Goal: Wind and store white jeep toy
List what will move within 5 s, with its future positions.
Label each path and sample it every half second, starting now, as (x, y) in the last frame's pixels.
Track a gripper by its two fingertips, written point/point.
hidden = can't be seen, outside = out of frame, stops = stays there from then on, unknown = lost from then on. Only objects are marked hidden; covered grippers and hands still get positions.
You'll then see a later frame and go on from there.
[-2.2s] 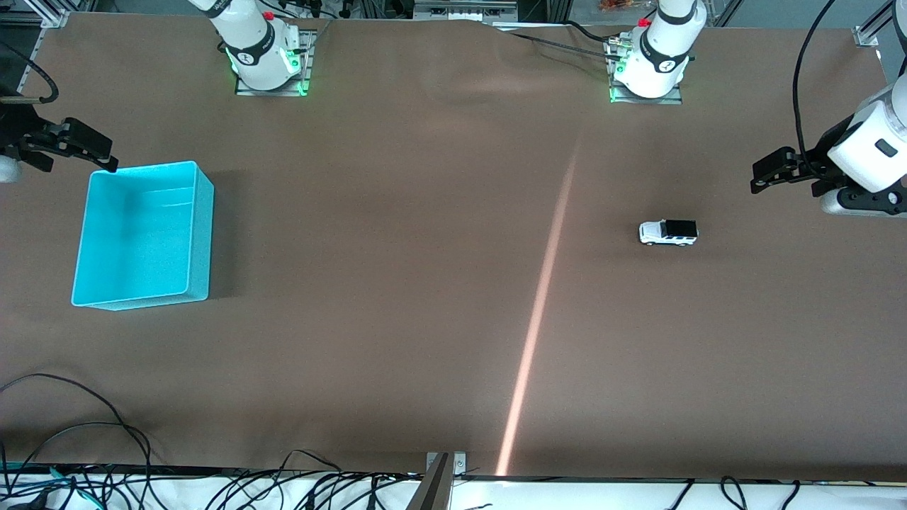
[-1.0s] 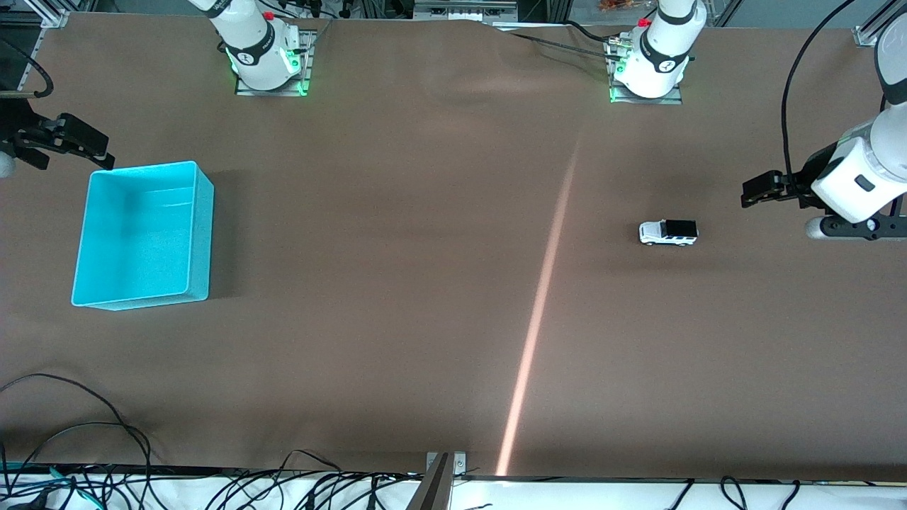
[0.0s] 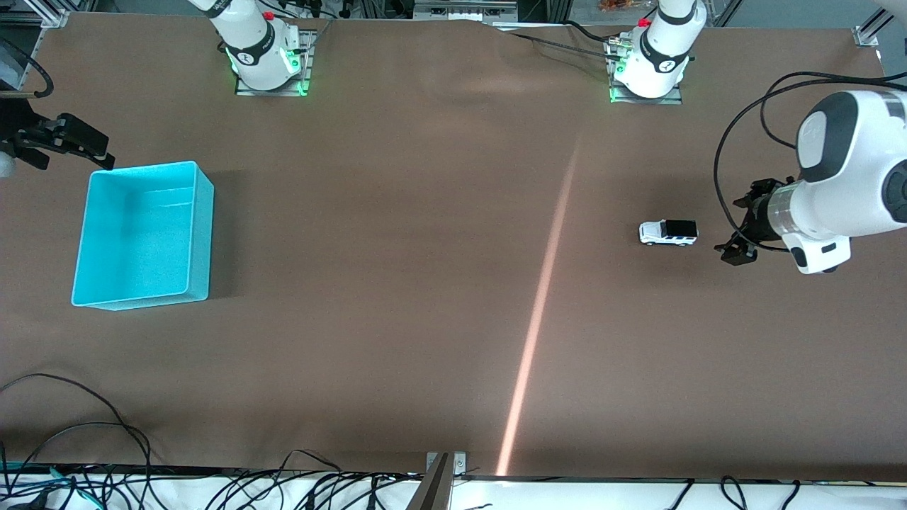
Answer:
white toy jeep: (667, 232) (667, 232) (667, 232) (667, 232) (667, 232) (662, 234) (639, 235) (627, 231) (651, 234) (674, 238) (697, 242)
robot's left gripper: (719, 248)/(736, 206) (699, 257)/(700, 216) (696, 252)/(692, 216) (676, 247)/(672, 213) (668, 242)/(664, 215) (665, 241)/(662, 222) (634, 243)/(633, 225) (616, 239)/(615, 221) (631, 242)/(629, 224) (668, 247)/(667, 229) (700, 250)/(698, 232)

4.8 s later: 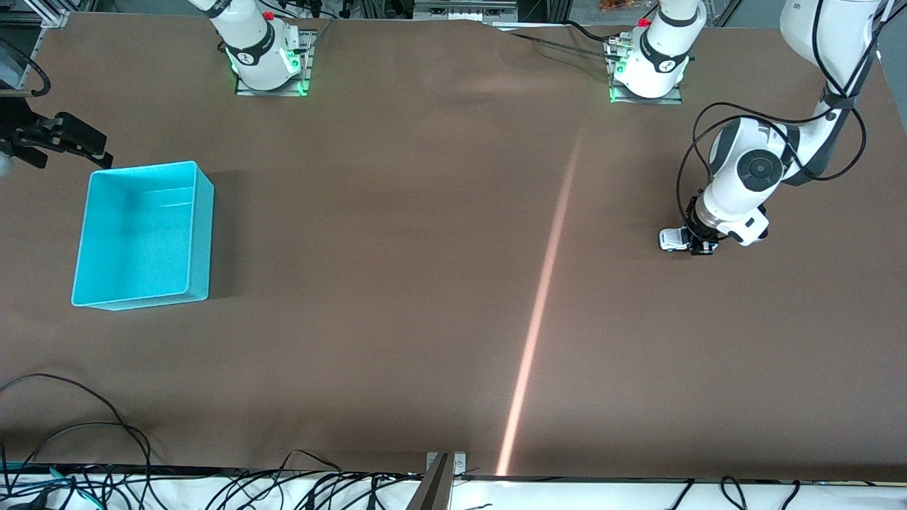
white toy jeep: (689, 241) (710, 244) (720, 244) (702, 243) (685, 242) (636, 235) (554, 225) (456, 213) (355, 202) (254, 190) (238, 189)
robot's left gripper: (689, 249)/(687, 231) (712, 251)/(709, 233) (722, 259)/(718, 235) (741, 271)/(735, 237) (762, 259)/(764, 223) (793, 270)/(809, 231) (804, 275)/(843, 246) (813, 259)/(868, 251) (810, 256)/(864, 252) (790, 253)/(845, 253) (789, 255)/(843, 255)

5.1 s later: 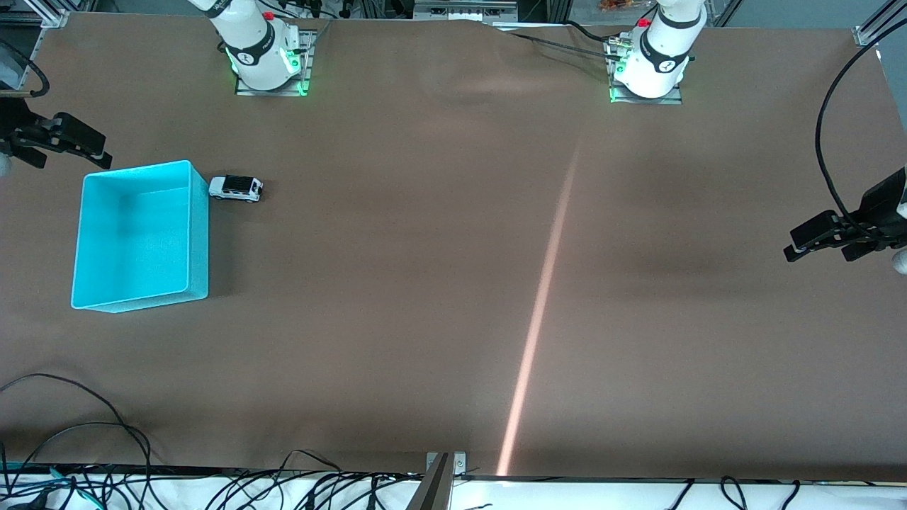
robot's left gripper: (789, 255)/(843, 255) (786, 254)/(840, 254) (780, 250)/(835, 250) (774, 240)/(829, 240) (771, 210)/(832, 211) (761, 208)/(821, 209) (756, 208)/(814, 209) (757, 207)/(815, 209) (736, 189)/(791, 192) (737, 179)/(792, 182) (735, 176)/(790, 179)
robot's right gripper: (46, 162)/(106, 163) (48, 163)/(108, 163) (46, 162)/(106, 163) (41, 161)/(100, 162) (63, 167)/(118, 169) (101, 172)/(150, 175) (137, 167)/(180, 173) (149, 169)/(188, 176) (205, 206)/(239, 223) (209, 205)/(236, 229) (214, 199)/(233, 230)

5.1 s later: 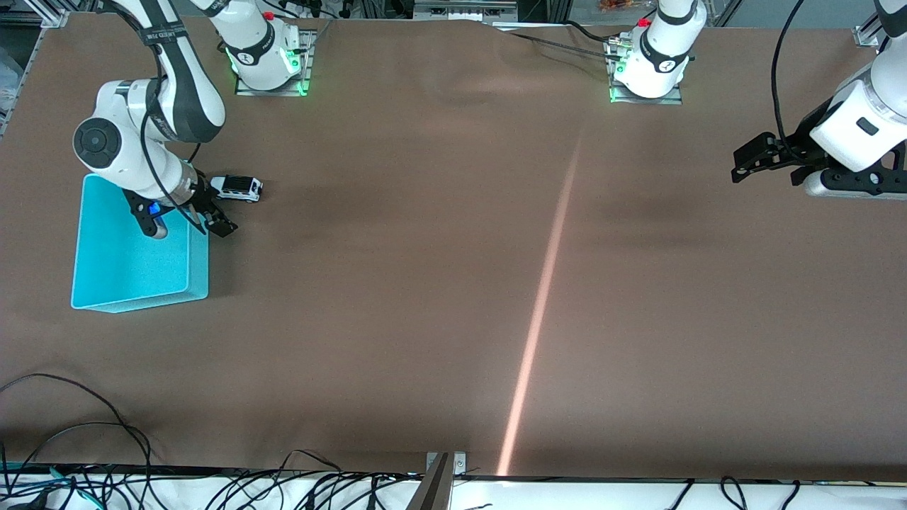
white toy jeep: (235, 188) (235, 188) (235, 190) (235, 192) (234, 195) (225, 197) (209, 199) (177, 198) (144, 202) (149, 213) (150, 213)
robot's right gripper: (215, 196)/(232, 228) (229, 176)/(239, 209) (234, 170)/(243, 202) (231, 171)/(235, 201) (234, 184)/(235, 201) (231, 195)/(231, 213) (225, 198)/(233, 216) (158, 189)/(176, 200) (122, 197)/(142, 203) (138, 209)/(158, 213) (129, 205)/(161, 213)

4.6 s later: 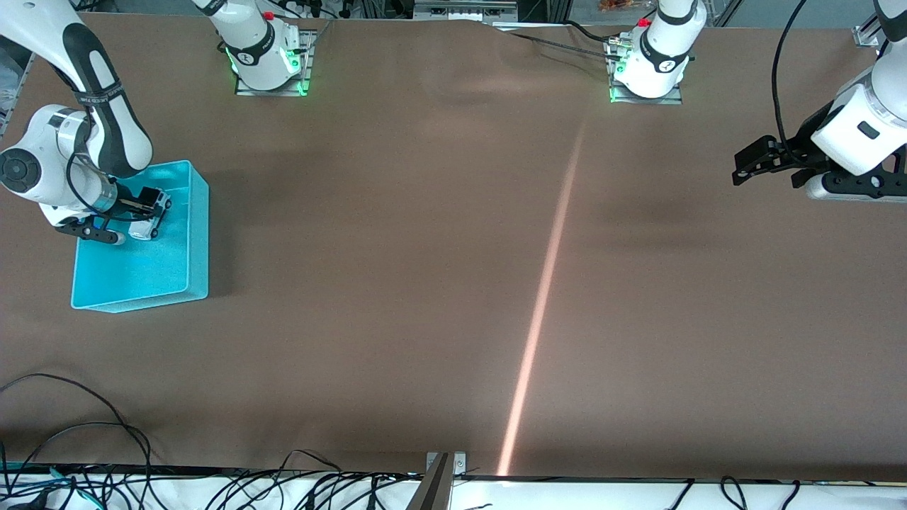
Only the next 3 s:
robot's right gripper: (138, 209)/(157, 214) (125, 203)/(161, 213) (121, 210)/(159, 220) (105, 209)/(150, 221) (84, 192)/(129, 206) (33, 158)/(87, 165) (56, 174)/(111, 178)

